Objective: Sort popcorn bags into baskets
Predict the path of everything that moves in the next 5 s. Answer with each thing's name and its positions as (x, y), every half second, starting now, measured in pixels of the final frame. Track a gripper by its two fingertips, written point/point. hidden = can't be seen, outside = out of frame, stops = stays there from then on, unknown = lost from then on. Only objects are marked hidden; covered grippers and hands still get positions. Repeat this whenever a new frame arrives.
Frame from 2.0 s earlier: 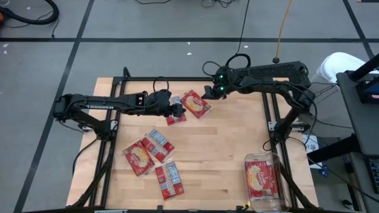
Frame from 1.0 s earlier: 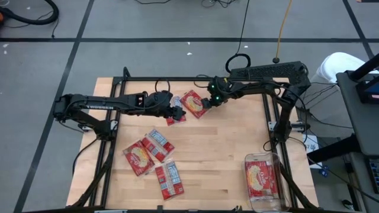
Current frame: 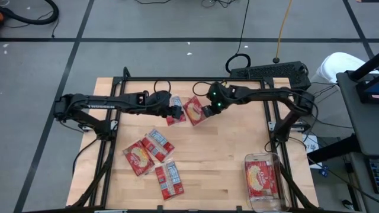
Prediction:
red popcorn bag: (195, 110) (199, 113) (201, 115) (199, 101) (204, 82) (206, 82) (208, 84) (205, 84) (207, 86) (211, 93) (214, 102)
robot's left gripper: (176, 111)/(183, 112) (184, 115)/(189, 114) (184, 119)/(187, 117) (187, 113)/(188, 109) (186, 100)/(184, 94) (192, 92)/(189, 86) (205, 91)/(200, 84) (205, 85)/(202, 82) (203, 79)/(203, 79) (210, 94)/(210, 93) (212, 98)/(212, 98)
robot's right gripper: (205, 114)/(205, 114) (209, 113)/(209, 113) (207, 110)/(207, 110) (206, 96)/(206, 96) (213, 77)/(213, 77) (215, 75)/(215, 75) (215, 79)/(215, 79) (214, 83)/(214, 83) (218, 89)/(217, 89) (225, 99)/(226, 101) (225, 100)/(227, 101)

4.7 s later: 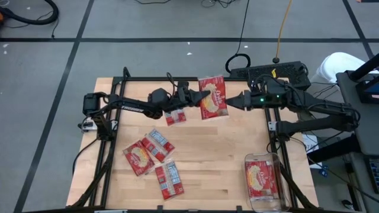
red popcorn bag: (213, 98) (215, 105) (216, 110) (223, 115) (239, 145) (257, 169) (264, 177) (261, 178) stops
robot's left gripper: (210, 93)/(210, 93) (214, 102)/(213, 102) (214, 105)/(214, 105) (214, 105)/(212, 104) (203, 115)/(204, 116) (192, 133)/(194, 136) (190, 135)/(193, 138) (191, 134)/(193, 137) (191, 133)/(193, 136) (175, 126)/(181, 128) (166, 120)/(175, 121)
robot's right gripper: (225, 101)/(227, 103) (222, 103)/(225, 104) (220, 107)/(221, 107) (228, 111)/(228, 111) (243, 142)/(243, 142) (263, 168)/(263, 168) (268, 173)/(269, 173) (261, 176)/(262, 176) (257, 172)/(263, 171) (245, 147)/(248, 147) (243, 129)/(245, 129)

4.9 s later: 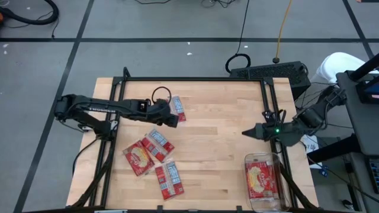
red popcorn bag: (174, 110) (174, 110) (176, 112) (180, 116) (184, 120) (185, 121) (187, 121) (193, 122) (195, 126) (196, 129) (198, 131)
robot's left gripper: (168, 120)/(176, 121) (170, 119)/(179, 122) (175, 119)/(181, 121) (182, 123)/(182, 123) (189, 119)/(189, 119) (186, 122)/(188, 123) (182, 124)/(191, 124) (189, 125)/(189, 125) (186, 124)/(186, 124) (181, 117)/(185, 126) (188, 123)/(188, 123)
robot's right gripper: (242, 133)/(245, 133) (243, 124)/(245, 125) (243, 123)/(245, 123) (243, 123)/(245, 123) (242, 119)/(244, 119) (241, 119)/(244, 119) (241, 124)/(244, 123) (242, 124)/(244, 123) (243, 124)/(246, 123) stops

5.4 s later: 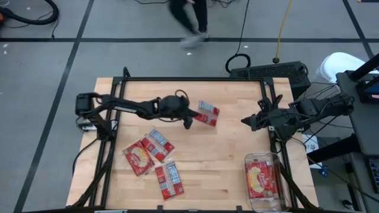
red popcorn bag: (207, 113) (208, 111) (211, 114) (209, 111) (201, 102) (202, 113) (204, 115) (210, 112) (221, 111) (221, 102) (216, 108)
robot's left gripper: (198, 114)/(198, 114) (198, 112)/(198, 112) (198, 117)/(198, 117) (195, 106)/(195, 106) (190, 98)/(190, 98) (191, 109)/(191, 109) (192, 110)/(192, 110) (192, 104)/(196, 110) (194, 103)/(198, 102) (199, 98)/(201, 95) (197, 102)/(201, 97)
robot's right gripper: (241, 121)/(245, 120) (233, 118)/(236, 115) (224, 117)/(226, 115) (223, 105)/(224, 107) (214, 109)/(215, 111) (213, 114)/(214, 107) (206, 120)/(207, 113) (213, 113)/(213, 113) (225, 112)/(225, 111) (224, 105)/(224, 104) (219, 109)/(219, 109)

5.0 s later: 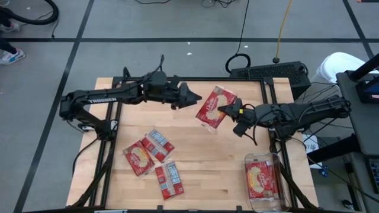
red popcorn bag: (216, 108) (217, 102) (217, 98) (212, 99) (204, 117) (196, 134) (194, 139) (192, 140) (191, 141) (196, 136) (203, 130)
robot's left gripper: (197, 102)/(201, 97) (210, 110)/(212, 108) (210, 106)/(211, 106) (201, 106)/(201, 106) (190, 130)/(190, 131) (185, 138)/(185, 139) (180, 143)/(180, 144) (178, 144)/(178, 145) (180, 141)/(180, 142) (179, 129)/(181, 137) (190, 117)/(193, 125)
robot's right gripper: (219, 109)/(219, 109) (219, 105)/(219, 105) (222, 103)/(223, 100) (229, 122)/(231, 113) (231, 138)/(232, 133) (216, 131)/(218, 128) (203, 138)/(205, 133) (197, 139)/(197, 133) (200, 140)/(200, 138) (208, 139)/(208, 139) (222, 133)/(222, 133)

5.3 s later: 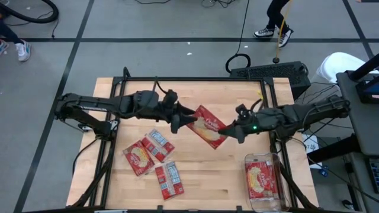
red popcorn bag: (207, 127) (208, 122) (210, 118) (211, 110) (215, 102) (215, 101) (212, 107) (213, 118) (213, 126) (216, 130) (225, 139)
robot's left gripper: (195, 113)/(197, 119) (192, 121)/(194, 125) (186, 119)/(189, 122) (205, 117)/(206, 118) (209, 121)/(209, 121) (208, 108)/(208, 107) (209, 106)/(209, 106) (209, 119)/(209, 119) (208, 126)/(209, 126) (207, 129)/(208, 130) (204, 133)/(206, 135)
robot's right gripper: (218, 131)/(218, 131) (217, 134)/(217, 134) (219, 123)/(219, 123) (221, 115)/(221, 115) (225, 110)/(225, 110) (223, 109)/(223, 109) (220, 111)/(220, 111) (224, 119)/(224, 119) (219, 123)/(219, 123) (222, 126)/(222, 126) (237, 142)/(237, 142)

